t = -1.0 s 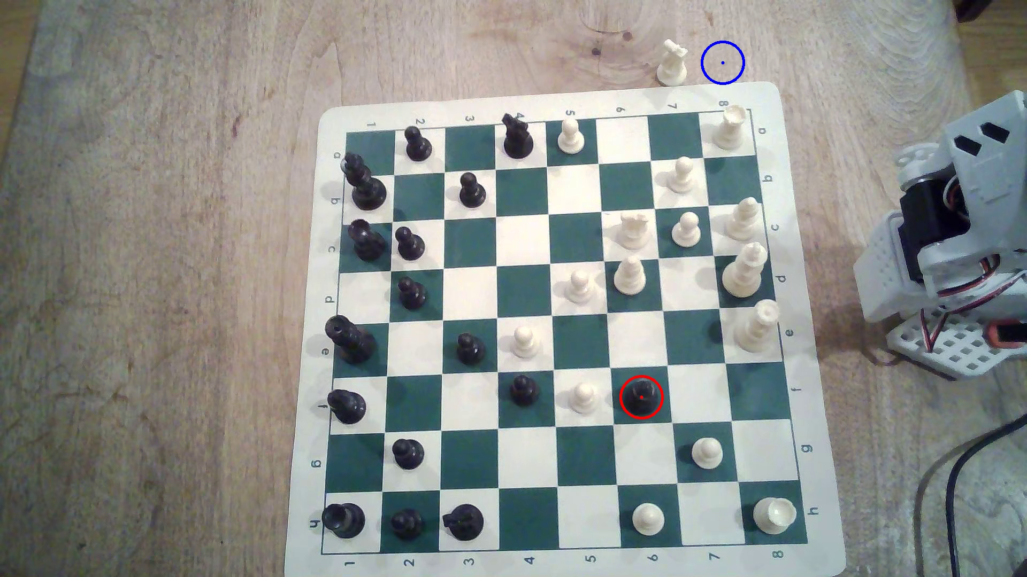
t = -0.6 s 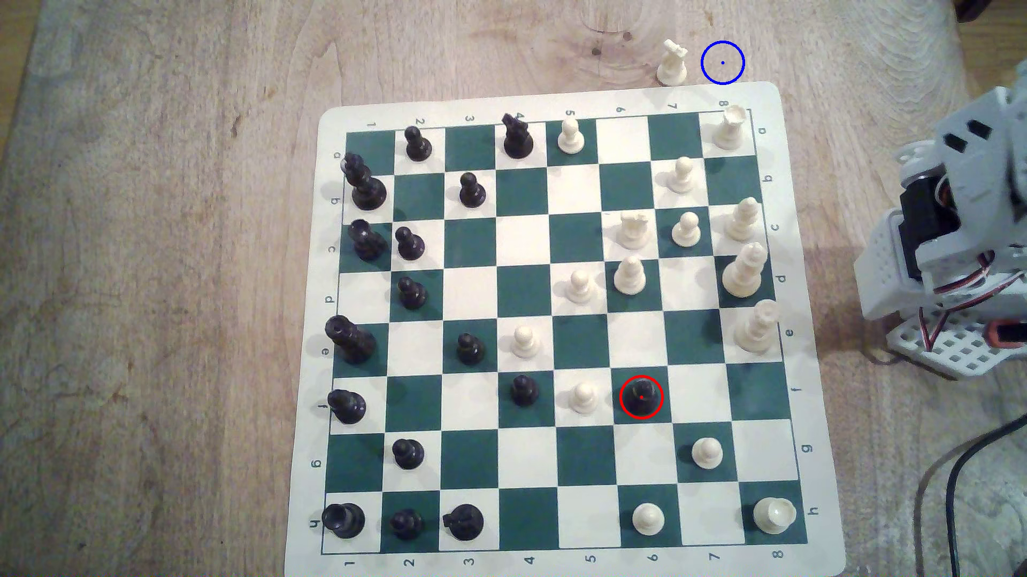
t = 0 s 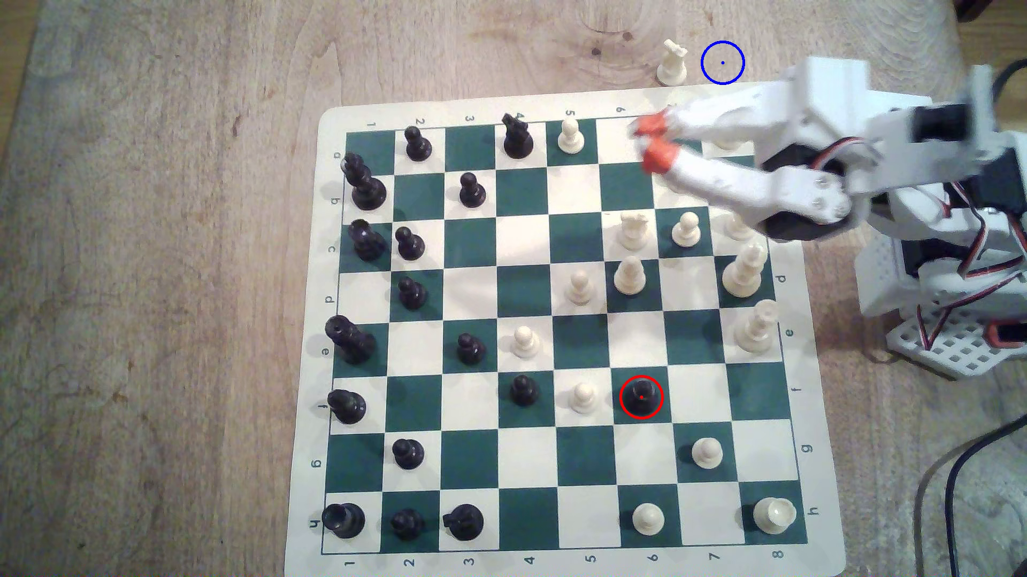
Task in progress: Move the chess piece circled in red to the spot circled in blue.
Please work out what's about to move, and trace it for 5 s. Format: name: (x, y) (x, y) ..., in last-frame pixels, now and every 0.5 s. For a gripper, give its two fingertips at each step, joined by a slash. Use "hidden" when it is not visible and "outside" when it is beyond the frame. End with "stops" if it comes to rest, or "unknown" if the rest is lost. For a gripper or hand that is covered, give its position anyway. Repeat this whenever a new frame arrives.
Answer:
black chess piece: (642, 394) (642, 394) (642, 394) (642, 394) (642, 394) (642, 394) (642, 394) (642, 398) (629, 353) (631, 197) (702, 77)
gripper: (619, 148)/(619, 148) (658, 258)/(664, 276) (684, 340)/(702, 373) (684, 362)/(702, 392) (671, 372)/(685, 394) (647, 373)/(660, 398) (637, 386)/(649, 408) (637, 398)/(643, 409) (618, 351)/(622, 362) (636, 156)/(634, 167) (721, 44)/(715, 53)

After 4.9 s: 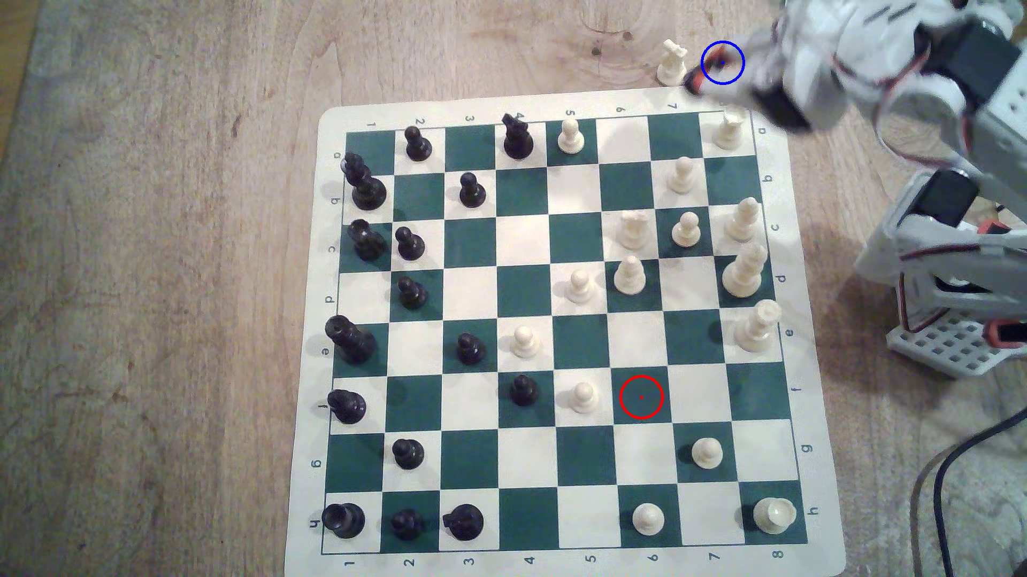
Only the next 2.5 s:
black chess piece: (698, 80) (718, 65) (733, 54) (728, 58) (724, 62) (721, 66)
gripper: (712, 65)/(707, 75) (756, 23)/(748, 30) (740, 22)/(732, 28) (725, 33)/(718, 39) (727, 43)/(720, 49) (727, 45)/(720, 51)

